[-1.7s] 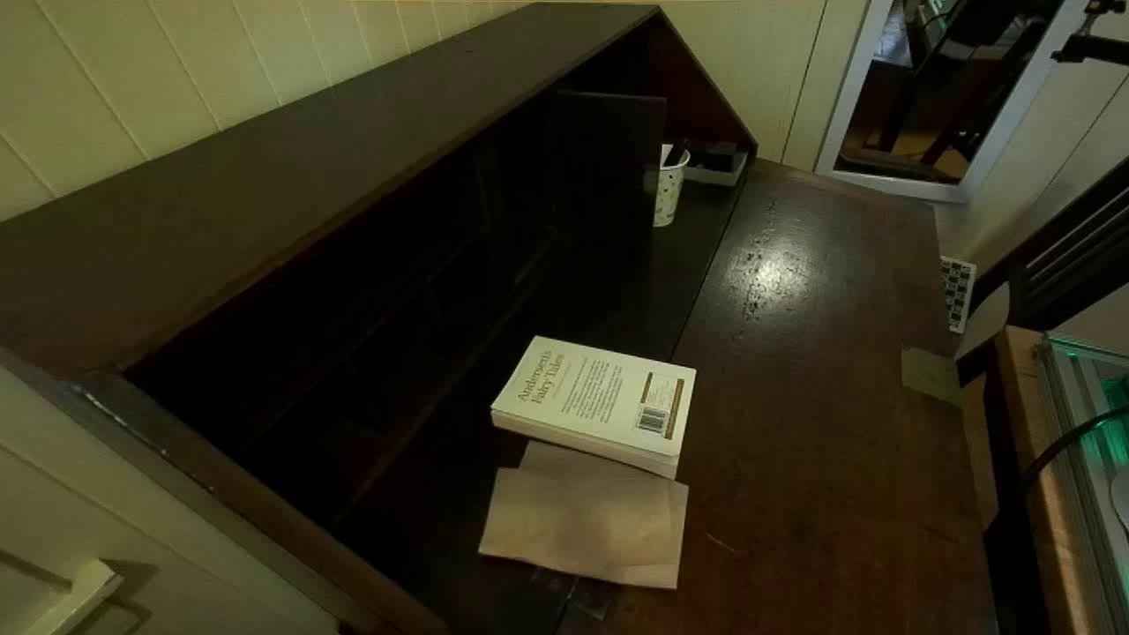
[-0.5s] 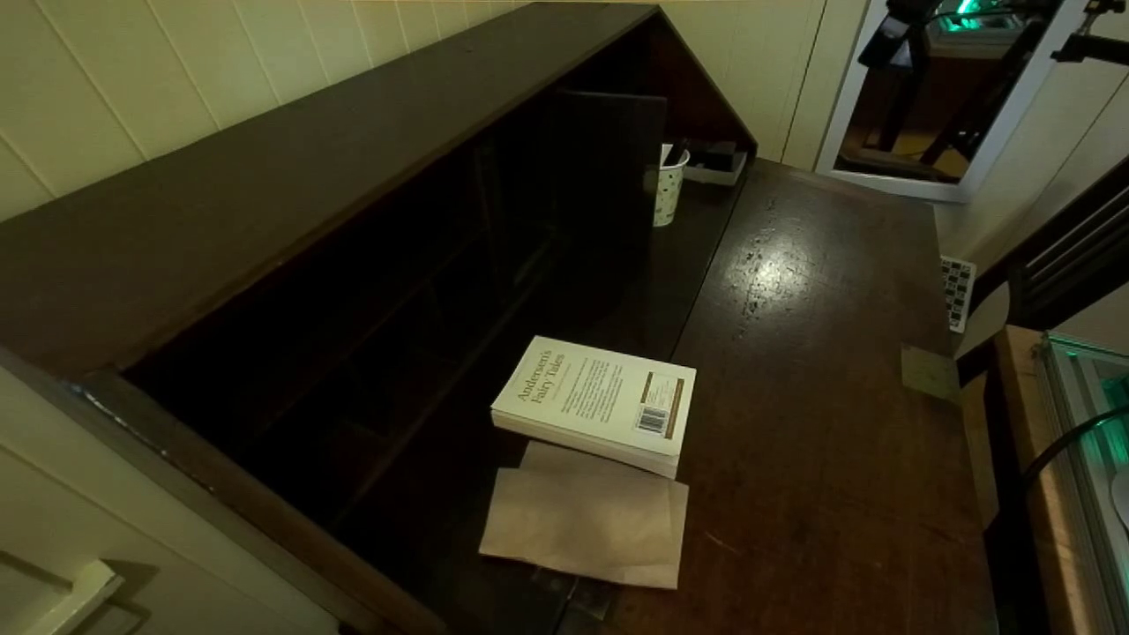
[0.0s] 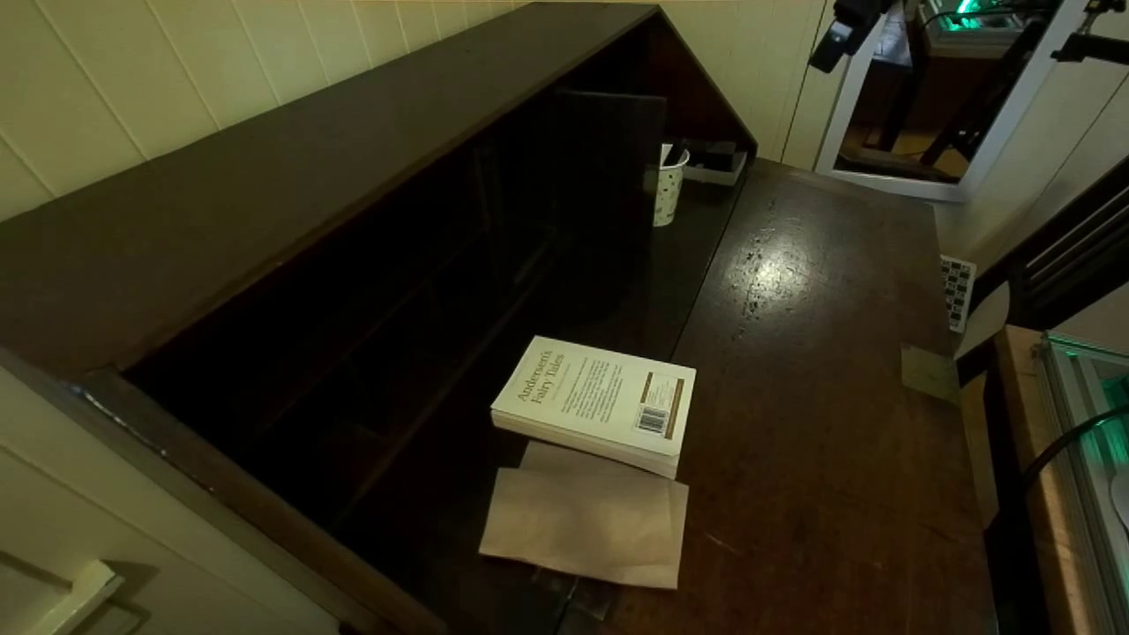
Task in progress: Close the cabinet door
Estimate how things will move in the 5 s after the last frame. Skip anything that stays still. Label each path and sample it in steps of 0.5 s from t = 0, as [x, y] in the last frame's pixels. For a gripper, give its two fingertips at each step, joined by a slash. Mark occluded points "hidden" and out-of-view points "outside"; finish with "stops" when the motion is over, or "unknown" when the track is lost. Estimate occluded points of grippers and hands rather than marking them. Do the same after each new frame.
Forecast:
gripper: [840, 52]/[817, 68] [816, 61]/[791, 73] [815, 60]/[789, 73] [797, 55]/[767, 65] [741, 70]/[711, 78] [700, 83]/[669, 89] [675, 100]/[645, 103] [672, 111]/[643, 114] [660, 102]/[631, 105] [650, 107]/[620, 104] [641, 134]/[614, 123]

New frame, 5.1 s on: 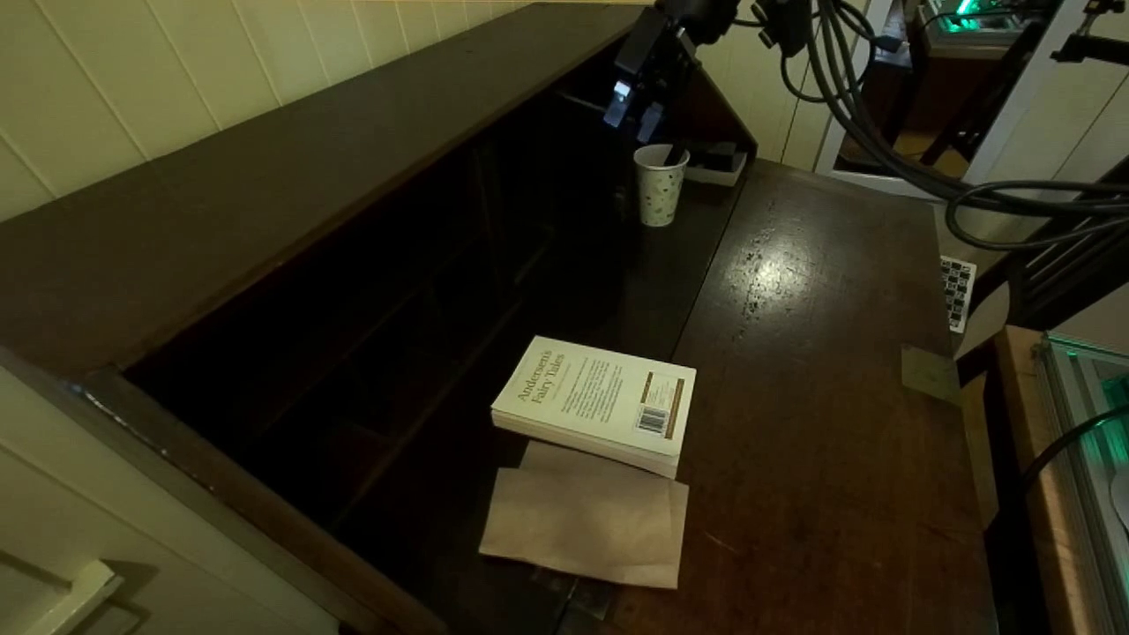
small dark wooden cabinet door: [595, 178] [595, 178] [595, 178] [595, 178] [595, 178] [588, 181] [581, 184] [570, 185] [559, 187] [549, 189] [544, 188]
gripper: [642, 138]/[615, 124] [647, 123]/[623, 95] [660, 105]/[637, 86] [650, 109]/[621, 92] [633, 116]/[600, 97] [620, 122]/[584, 100] [605, 136]/[565, 119] [584, 145]/[543, 129] [570, 157]/[528, 144] [552, 163]/[510, 152] [534, 165]/[493, 162]

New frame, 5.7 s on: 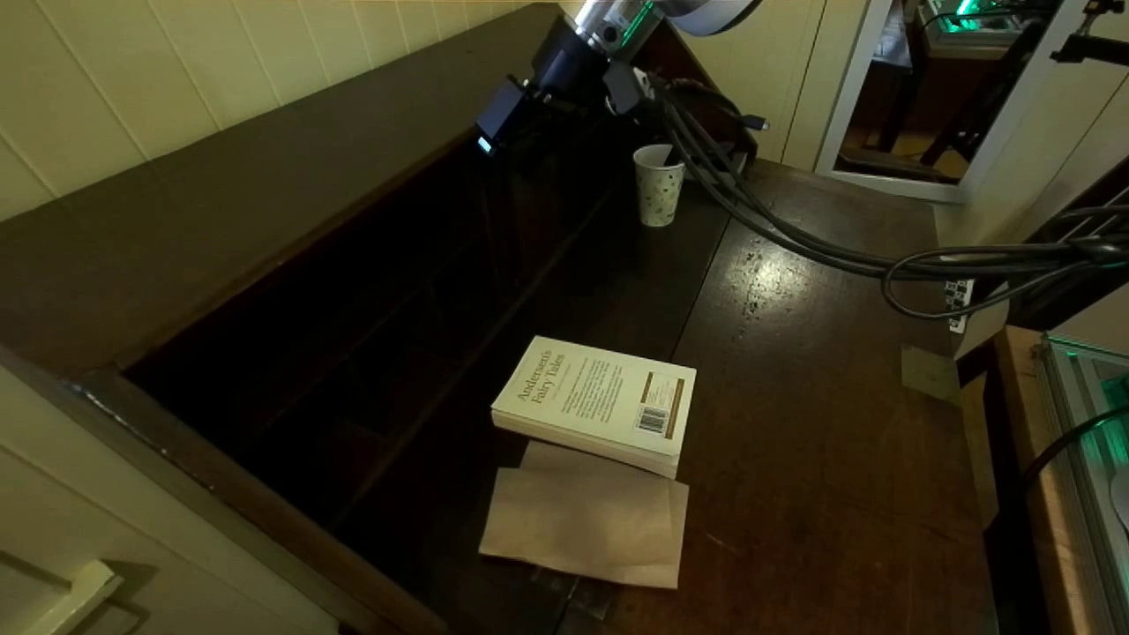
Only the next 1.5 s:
gripper: [524, 168]/[483, 166] [547, 160]/[507, 159] [596, 145]/[559, 149] [641, 119]/[609, 127]

